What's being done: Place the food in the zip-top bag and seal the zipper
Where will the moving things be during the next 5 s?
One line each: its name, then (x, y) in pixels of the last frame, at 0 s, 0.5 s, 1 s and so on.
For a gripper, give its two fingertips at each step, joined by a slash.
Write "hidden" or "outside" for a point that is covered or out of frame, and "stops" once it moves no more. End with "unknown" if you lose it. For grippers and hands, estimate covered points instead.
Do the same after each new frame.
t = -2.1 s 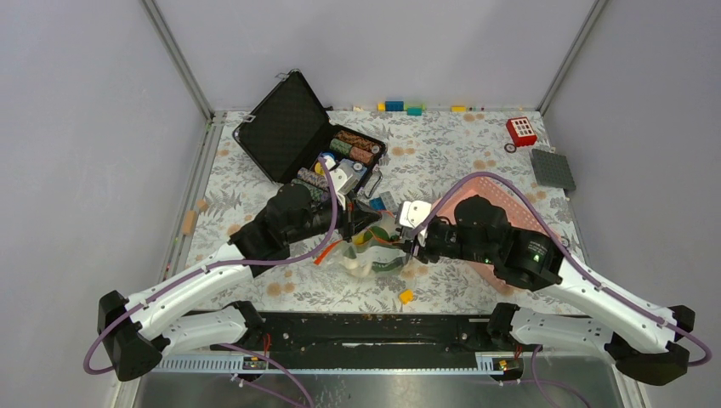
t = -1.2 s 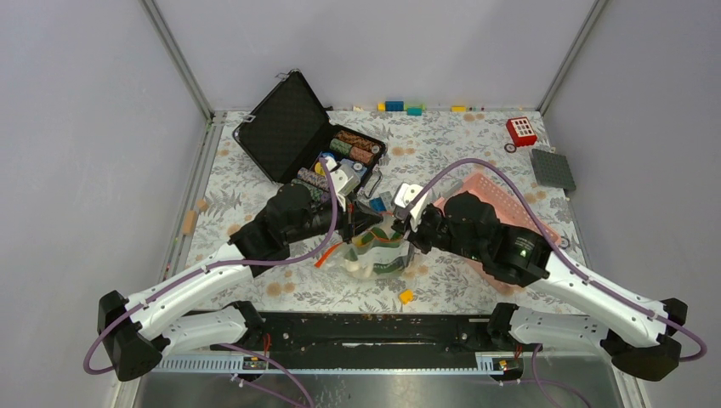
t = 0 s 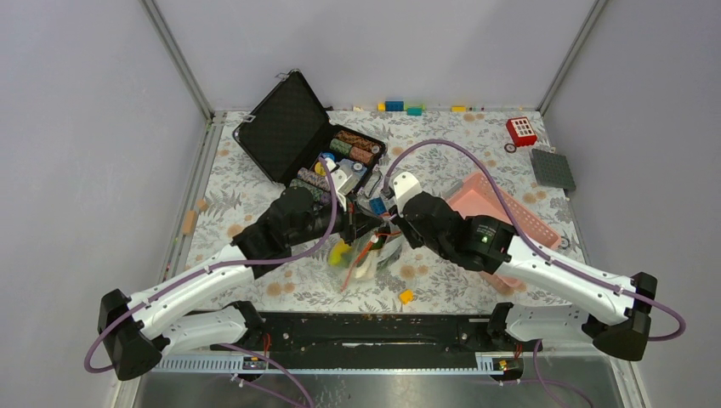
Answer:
clear zip-top bag with toy food: (365, 254) (369, 255) (370, 255) (376, 252) (386, 246) (391, 245) (395, 248) (393, 258) (392, 261) stops
robot's left gripper: (383, 219)/(383, 219) (384, 218)/(385, 219) (387, 220)/(387, 220) (382, 214)/(394, 229) (372, 237)/(388, 268) (371, 256)/(372, 256) (366, 246)/(367, 247) (363, 251)/(363, 252) stops
robot's right gripper: (402, 223)/(407, 219) (401, 230)/(421, 209) (401, 226)/(417, 213) (417, 217)/(417, 217) (423, 212)/(423, 212) (431, 206)/(431, 206) (436, 210)/(442, 207) (412, 228)/(417, 204) (377, 257)/(373, 235) (379, 246)/(379, 240) (383, 247)/(383, 243)

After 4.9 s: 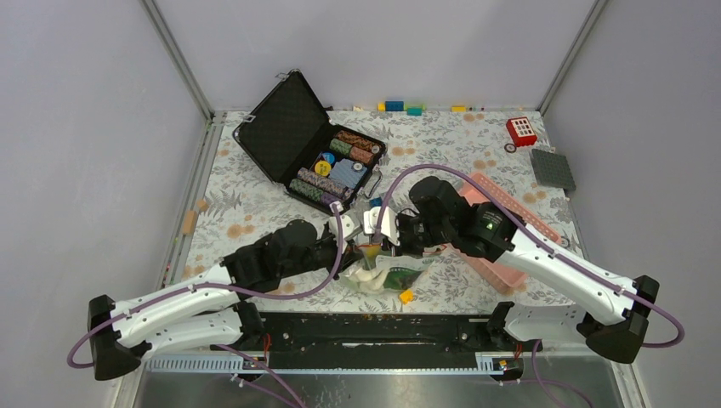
clear zip-top bag with toy food: (390, 265) (382, 256) (371, 246) (355, 239) (356, 242) (357, 243) (358, 244) (356, 239) stops
robot's left gripper: (364, 252)/(364, 253) (355, 234)/(355, 234) (339, 221)/(339, 221) (320, 219)/(321, 219) (325, 221)/(326, 221) (325, 222)/(326, 222) (320, 218)/(321, 218) (318, 215)/(318, 215) (295, 202)/(329, 209) (237, 184)/(271, 168) (227, 196)/(255, 173)
robot's right gripper: (383, 247)/(382, 243) (397, 233)/(397, 229) (412, 225)/(412, 222) (422, 228)/(423, 223) (382, 230)/(382, 210) (371, 222)/(371, 217) (379, 218)/(379, 218) (401, 217)/(401, 217) (411, 213)/(435, 185) (475, 170)/(511, 178) (529, 189)/(557, 214)

